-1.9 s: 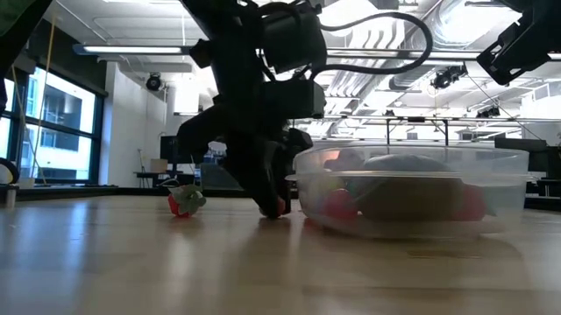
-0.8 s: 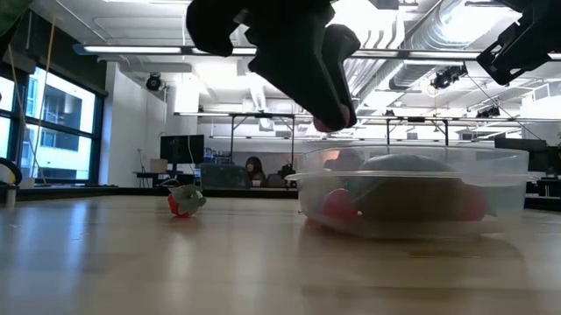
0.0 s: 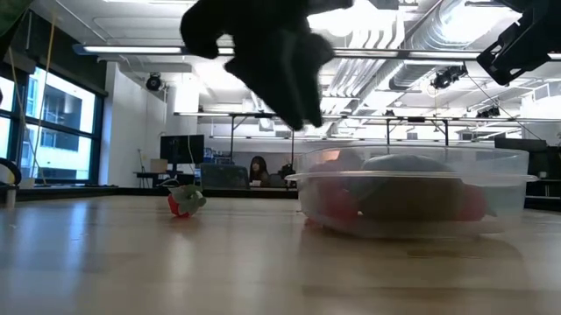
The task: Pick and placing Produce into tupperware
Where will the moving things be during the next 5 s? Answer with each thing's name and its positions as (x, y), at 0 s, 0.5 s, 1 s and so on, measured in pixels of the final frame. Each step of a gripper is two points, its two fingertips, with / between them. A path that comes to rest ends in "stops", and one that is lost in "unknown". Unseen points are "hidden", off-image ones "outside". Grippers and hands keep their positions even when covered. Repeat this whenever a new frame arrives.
small red fruit: (330, 188) (330, 188) (336, 192) (361, 191) (373, 190) stops
red cherry with stem: (312, 206) (312, 206) (312, 206) (312, 206) (311, 206) (310, 206) (310, 206) (305, 205) (299, 205) (297, 201) (295, 185)
clear plastic tupperware: (411, 191) (411, 191) (419, 185) (441, 190) (451, 192) stops
robot's left gripper: (321, 127)/(304, 129) (271, 169)/(259, 171) (295, 180)/(286, 181) (321, 175)/(312, 178) (312, 181)/(303, 184) (316, 184)/(306, 188) (321, 187)/(304, 194) (320, 206)/(305, 212) (307, 211)/(297, 215) (306, 211)/(297, 214) (303, 192)/(293, 194)

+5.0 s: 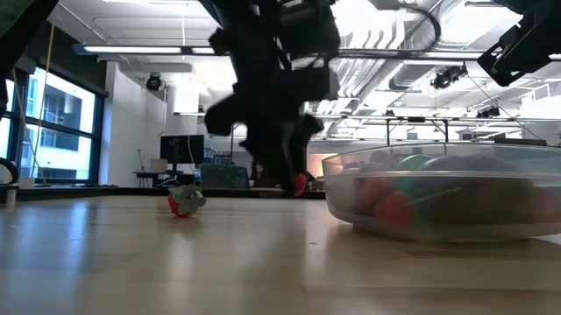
red cherry with stem: (295, 185) (315, 194) (276, 208) (290, 210) (291, 210) (288, 210) (286, 210) (285, 210) (282, 210) (274, 211) (274, 210)
robot's left gripper: (303, 192)/(293, 194) (351, 84)/(344, 83) (309, 148)/(300, 148) (266, 168)/(254, 166) (284, 175)/(270, 174) (287, 181)/(273, 181) (288, 188)/(276, 187) (290, 195)/(275, 196) (297, 210)/(278, 212) (289, 218)/(269, 222) (282, 220)/(269, 222)

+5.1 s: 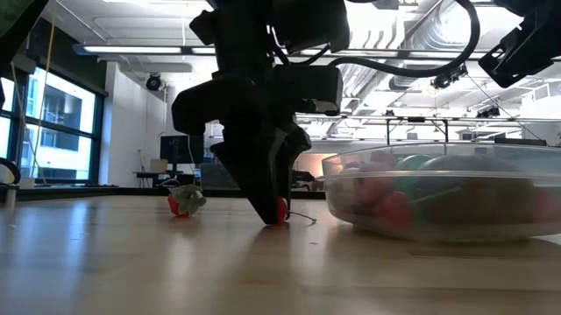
red cherry with stem: (274, 210) (273, 209) (267, 192) (288, 160) (353, 121) (374, 126) (366, 160) (364, 181) stops
robot's left gripper: (283, 219)/(271, 222) (285, 219)/(276, 221) (278, 217)/(270, 219) (289, 143)/(284, 144) (391, 75)/(389, 73) (382, 129)/(376, 127) (367, 152)/(356, 151) (349, 129)/(335, 127) (237, 139)/(215, 141) (196, 161)/(164, 161) (196, 177)/(155, 176)

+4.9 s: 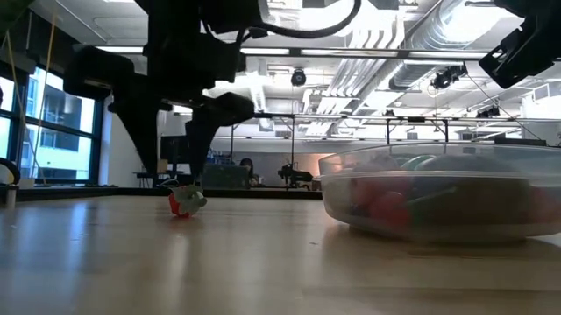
strawberry with green leaves: (186, 200) (186, 200) (186, 200) (186, 200) (186, 200) (187, 201) (209, 188) (315, 70) (377, 60) (380, 113) (370, 142)
robot's left gripper: (195, 177)/(155, 175) (203, 177)/(164, 176) (205, 191)/(166, 192) (204, 205)/(163, 207) (206, 214)/(165, 216) (202, 214)/(173, 216) (221, 202)/(194, 204) (314, 94)/(297, 97) (399, 41)/(385, 41) (390, 122)/(373, 124) (380, 144)/(359, 146)

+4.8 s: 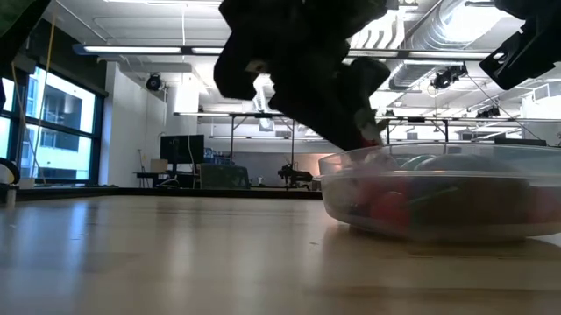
strawberry with green leaves: (367, 136) (374, 150) (379, 158) stops
robot's left gripper: (376, 147)/(356, 149) (382, 144)/(356, 147) (346, 73)/(327, 67) (303, 97)/(295, 94) (295, 87)/(290, 82) (272, 60)/(269, 57) outside outside outside (140, 3)/(140, 3) (136, 27)/(136, 27)
robot's right gripper: (510, 74)/(503, 79) (510, 74)/(503, 79) (510, 74)/(503, 79) (510, 74)/(503, 79) (510, 74)/(503, 79) (510, 74)/(503, 79) (510, 74)/(503, 79) (510, 74)/(503, 79) (501, 77)/(494, 81) (485, 72)/(480, 76) outside

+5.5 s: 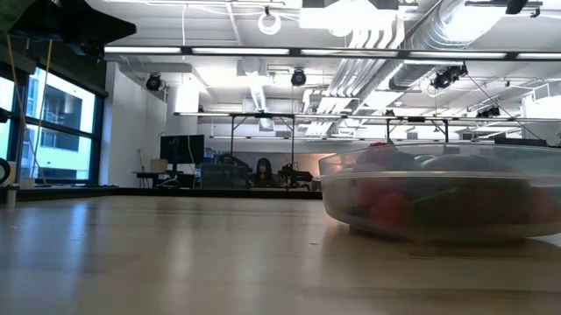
robot's left gripper: (136, 29)/(136, 29) (137, 38)/(137, 38) (132, 66)/(132, 66) (124, 94)/(124, 94) (153, 72)/(153, 72) (155, 93)/(155, 93) stops
robot's right gripper: outside outside outside/(464, 7) (466, 36)/(461, 43) (462, 41)/(458, 47) (459, 68)/(456, 73) stops

